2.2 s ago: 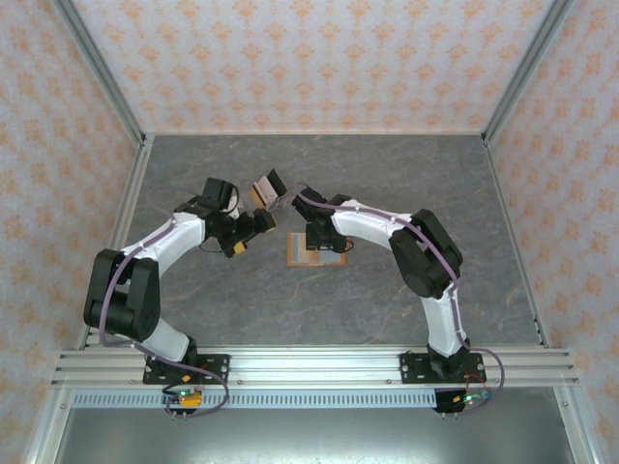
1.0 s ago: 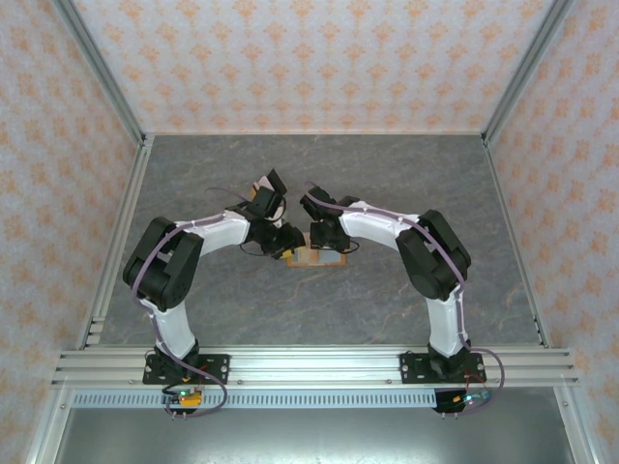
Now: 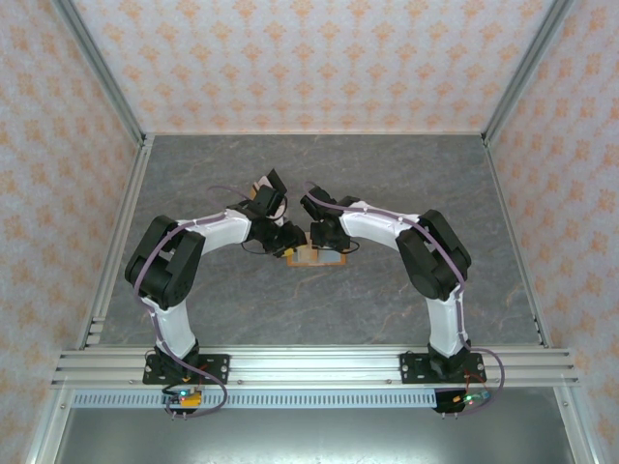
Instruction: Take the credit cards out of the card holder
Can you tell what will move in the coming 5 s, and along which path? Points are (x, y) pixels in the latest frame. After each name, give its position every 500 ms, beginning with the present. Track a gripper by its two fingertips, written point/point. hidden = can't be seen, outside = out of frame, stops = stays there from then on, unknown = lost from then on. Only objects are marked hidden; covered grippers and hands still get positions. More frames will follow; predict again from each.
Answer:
gold card with black stripe: (307, 247) (307, 247) (309, 246) (315, 244) (324, 247) (327, 247) (329, 247) (328, 247) (326, 247) stops
robot's left gripper: (296, 250)/(305, 246) (299, 251)/(307, 246) (304, 245)/(305, 244) (314, 247)/(325, 240) (319, 245)/(331, 236) (307, 243)/(315, 238) (308, 247)/(315, 243) (313, 247)/(319, 243) (314, 247)/(320, 244) (314, 247)/(317, 245) (314, 246)/(314, 245)
robot's right gripper: (320, 245)/(331, 245) (321, 245)/(331, 245) (321, 245)/(332, 246) (329, 226)/(343, 230) (341, 226)/(350, 229) (337, 242)/(340, 243) (337, 248)/(339, 248) (335, 247)/(337, 247) stops

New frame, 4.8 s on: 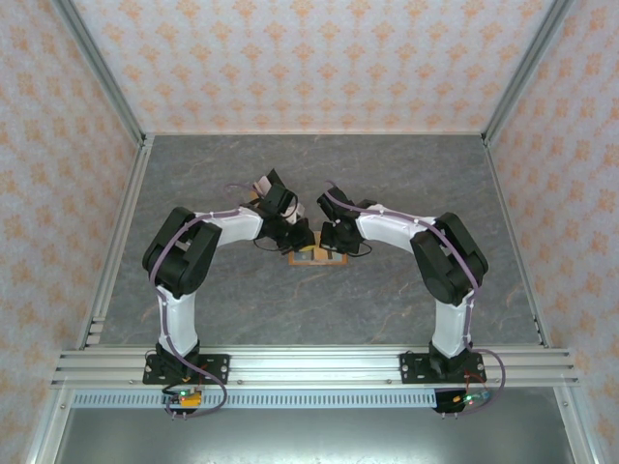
gold card with black stripe: (323, 246) (311, 240) (283, 218) (274, 196) (269, 186) (274, 193) (266, 193) (259, 192) stops
robot's left gripper: (314, 246)/(315, 246) (305, 240)/(306, 240) (276, 218)/(276, 218) (264, 197)/(265, 197) (262, 187)/(263, 187) (256, 196)/(259, 193) (202, 235)/(226, 213) (195, 237)/(223, 216) (198, 238)/(226, 217) (203, 239)/(230, 218) (211, 238)/(236, 217)
robot's right gripper: (331, 247)/(333, 248) (332, 247)/(333, 247) (308, 224)/(327, 229) (281, 184)/(294, 199) (277, 184)/(281, 195) (280, 195)/(280, 195) (278, 198)/(278, 198) (265, 192)/(265, 192) (264, 194)/(264, 194) (260, 196)/(271, 193) (289, 213)/(310, 212)

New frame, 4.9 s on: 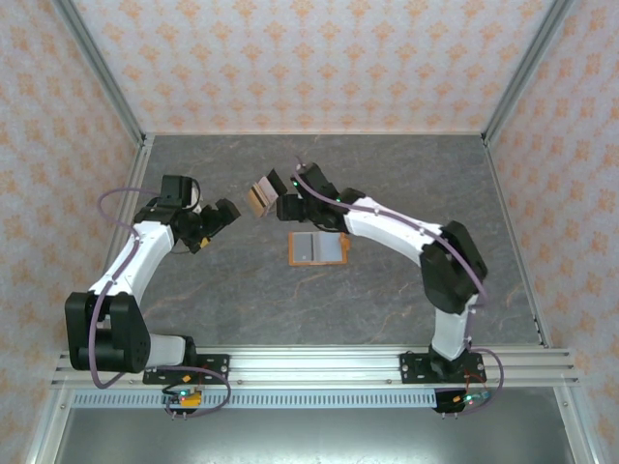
robot's left gripper: (210, 238)/(235, 218) (233, 242)/(259, 224) (239, 243)/(266, 223) (254, 251)/(280, 233) (282, 252)/(293, 245) (294, 257)/(300, 254) (296, 254)/(302, 251) (297, 255)/(303, 251) (300, 250)/(307, 246) (325, 247)/(333, 242) (323, 241)/(334, 234)
robot's right gripper: (282, 209)/(303, 207) (302, 236)/(320, 238) (308, 246)/(324, 245) (313, 248)/(327, 246) (316, 248)/(327, 246) (316, 247)/(326, 246) (316, 246)/(326, 246) (315, 246)/(325, 246) (314, 235)/(328, 237) (332, 221)/(351, 225) (336, 222)/(354, 226)

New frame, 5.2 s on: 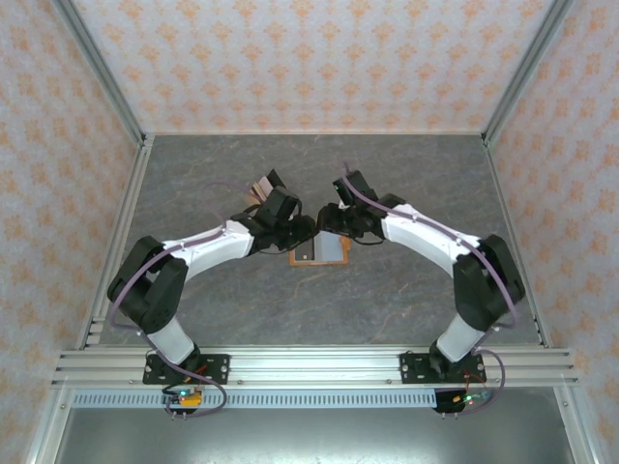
robot's left gripper: (306, 237)/(316, 232) (291, 244)/(297, 240) (292, 247)/(295, 245) (291, 248)/(293, 246) (291, 248)/(293, 247) (291, 248)/(293, 247) (291, 247)/(292, 246) (291, 247)/(293, 246) (291, 247)/(293, 246) (296, 242)/(299, 241) (298, 245)/(299, 245)
robot's right gripper: (322, 223)/(335, 226) (315, 240)/(319, 242) (312, 242)/(316, 243) (313, 244)/(317, 245) (312, 243)/(316, 244) (312, 245)/(315, 246) (311, 245)/(314, 246) (313, 243)/(313, 243) (319, 243)/(319, 243) (325, 247)/(326, 247) (319, 246)/(325, 248)

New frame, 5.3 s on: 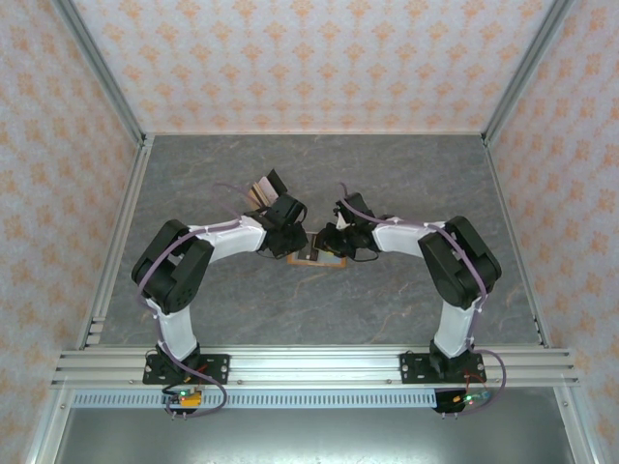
black card: (309, 246) (309, 245) (314, 242) (315, 221) (309, 196) (306, 187) (296, 194) hidden hidden hidden hidden
robot's left gripper: (298, 245)/(299, 245) (299, 245)/(300, 244) (295, 246)/(299, 244) (277, 229)/(292, 217) (288, 216)/(300, 200) (298, 197)/(300, 191) (292, 201)/(292, 201) (267, 184)/(267, 184) (277, 179)/(277, 179) (280, 182)/(280, 182) (278, 186)/(278, 186)
robot's right gripper: (316, 246)/(323, 249) (314, 245)/(318, 248) (320, 241)/(320, 241) (324, 224)/(324, 224) (315, 196)/(315, 196) (314, 187)/(314, 187) (317, 193)/(327, 204) (341, 199)/(367, 208) (348, 204)/(376, 211) stops

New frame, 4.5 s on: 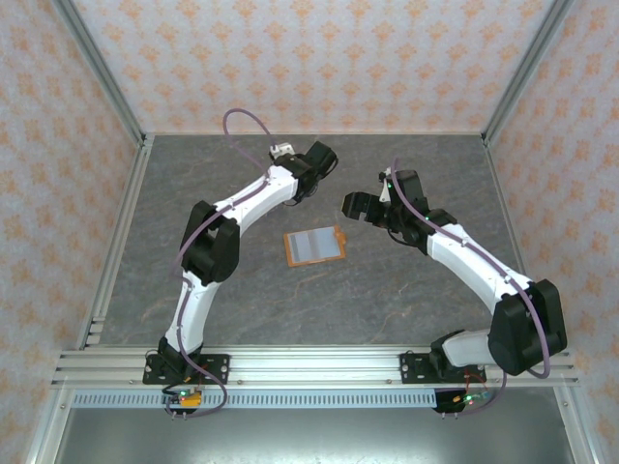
robot's left gripper: (280, 182)/(280, 182) (278, 186)/(278, 186) (277, 184)/(290, 179) (235, 210)/(268, 197) (222, 248)/(254, 233) (248, 246)/(272, 232) (280, 247)/(291, 240) (292, 245)/(300, 240) stops
robot's right gripper: (348, 204)/(377, 211) (348, 205)/(376, 211) (347, 207)/(375, 214) (327, 224)/(353, 227) (308, 252)/(327, 249) (313, 252)/(329, 249) (318, 251)/(329, 249) stops

